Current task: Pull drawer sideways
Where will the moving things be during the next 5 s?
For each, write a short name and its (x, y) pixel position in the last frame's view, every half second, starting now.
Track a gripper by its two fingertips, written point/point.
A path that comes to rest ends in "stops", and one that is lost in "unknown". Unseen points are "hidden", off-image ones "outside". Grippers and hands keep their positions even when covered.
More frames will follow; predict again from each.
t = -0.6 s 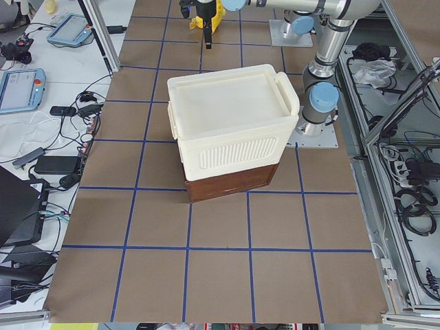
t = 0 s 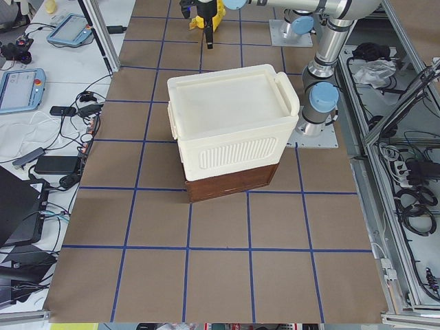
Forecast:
robot gripper: (210, 49)/(210, 45) (209, 49)/(209, 45) (209, 50)/(209, 46) (214, 60)/(213, 56) (219, 74)/(218, 69) (221, 90)/(220, 86) (221, 100)/(220, 95) (219, 107)/(219, 101) (218, 110)/(218, 105) stops

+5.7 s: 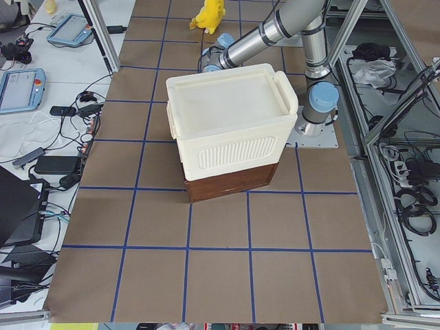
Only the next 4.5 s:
robot gripper: (215, 105)/(215, 103) (215, 102)/(215, 100) (215, 99)/(215, 96) (215, 94)/(214, 91) (215, 88)/(214, 84) (215, 82)/(214, 77) (216, 70)/(215, 65) (217, 55)/(216, 51) (214, 51)/(214, 46) (211, 50)/(210, 45)

